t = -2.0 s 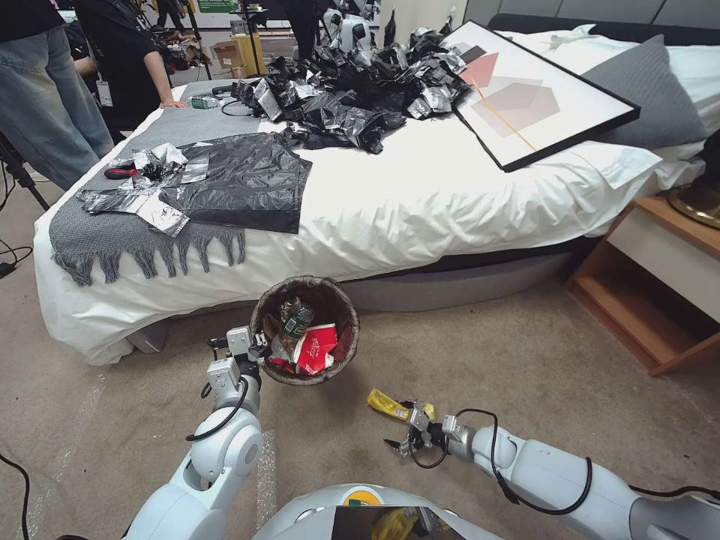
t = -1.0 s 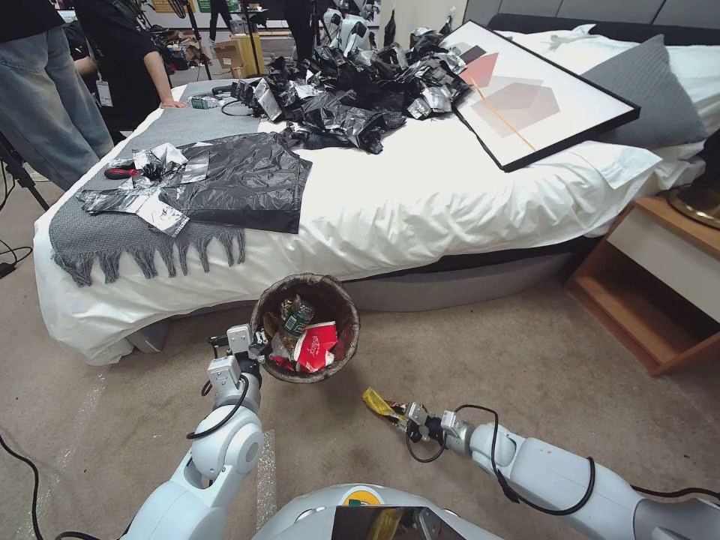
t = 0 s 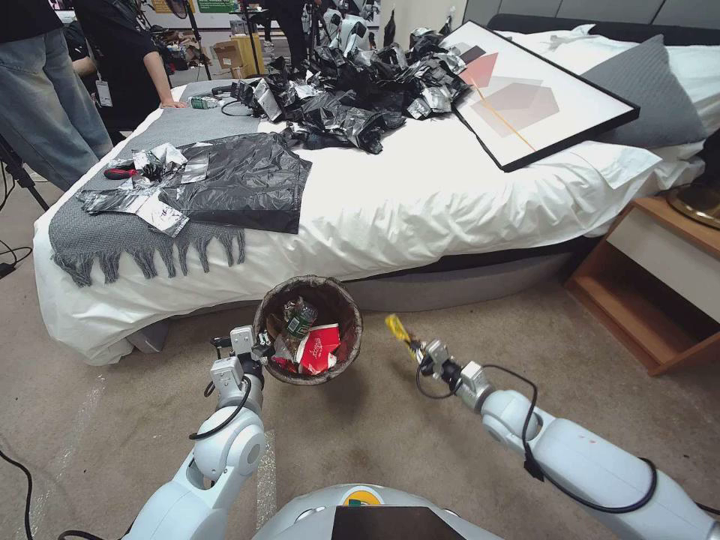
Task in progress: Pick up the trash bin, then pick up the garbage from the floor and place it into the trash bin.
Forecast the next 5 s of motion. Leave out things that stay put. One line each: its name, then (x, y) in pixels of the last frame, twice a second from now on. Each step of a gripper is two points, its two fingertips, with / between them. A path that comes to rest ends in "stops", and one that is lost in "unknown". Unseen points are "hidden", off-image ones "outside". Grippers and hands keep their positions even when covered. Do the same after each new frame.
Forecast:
trash bin with dark liner: (308, 331) (315, 341) (330, 358) (338, 363) (337, 361) (335, 355) (334, 354) (333, 352) stops
yellow snack wrapper: (403, 336) (429, 263) (418, 208) (348, 243) (313, 311) (321, 338) (327, 346) (334, 354) stops
robot's left gripper: (262, 320)/(264, 320) (267, 326)/(269, 326) (286, 345)/(288, 344) (295, 347)/(297, 347) (294, 344)/(296, 343) (290, 339)/(292, 339) (289, 337)/(291, 337) stops
robot's right gripper: (399, 360)/(399, 360) (430, 278)/(430, 278) (424, 205)/(423, 205) (352, 244)/(352, 244) (320, 322)/(320, 322) (326, 344)/(326, 344) (332, 347)/(332, 347) (342, 337)/(325, 357) (353, 328)/(321, 364) (373, 259)/(332, 290) (493, 207)/(440, 219)

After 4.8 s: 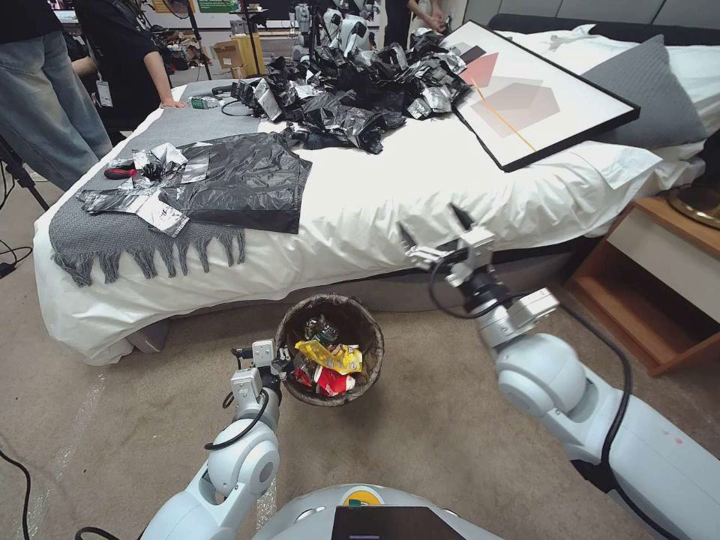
robot's right gripper: (448, 206)/(399, 225) (517, 245)/(463, 252) (508, 287)/(458, 291) (493, 294)/(445, 299) (485, 298)/(437, 303) (482, 299)/(435, 305) (475, 300)/(429, 306) stops

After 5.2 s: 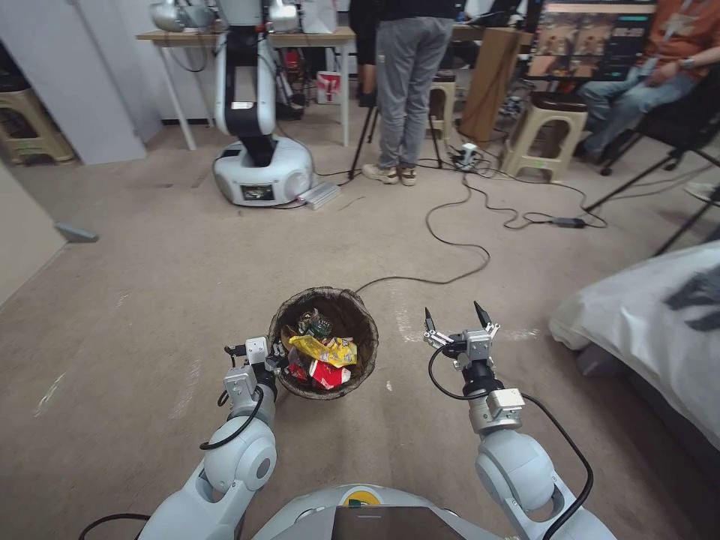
trash bin with dark liner: (323, 343) (323, 344) (331, 344) (345, 353) (360, 362) (368, 368) (365, 370) (363, 373) stops
yellow snack wrapper: (324, 351) (324, 351) (332, 351) (347, 360) (361, 368) (368, 373) (365, 371) (363, 371) (361, 375) (362, 383) (362, 385)
robot's left gripper: (278, 332)/(280, 331) (278, 332)/(280, 331) (283, 331)/(285, 330) (302, 333)/(304, 333) (310, 346)/(312, 346) (318, 345)/(319, 345) (323, 344)/(324, 344) (322, 349)/(324, 349) (319, 350)/(320, 350) (314, 344)/(334, 340) (306, 314)/(342, 309)
robot's right gripper: (473, 301)/(427, 307) (473, 303)/(427, 308) (474, 305)/(427, 310) (483, 305)/(435, 307) (487, 306)/(439, 306) (491, 309)/(443, 308) (508, 309)/(458, 304) (513, 308)/(462, 302) (511, 308)/(461, 302) (508, 311)/(458, 305) (506, 314)/(456, 307)

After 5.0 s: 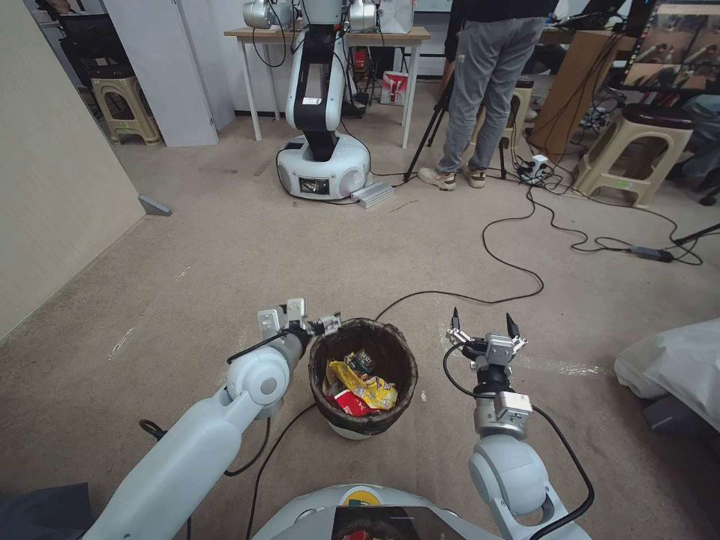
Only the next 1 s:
robot's left gripper: (306, 314)/(342, 309) (236, 278)/(281, 278) (218, 326)/(266, 324)
robot's right gripper: (506, 314)/(456, 307) (526, 309)/(473, 301) (520, 310)/(468, 303)

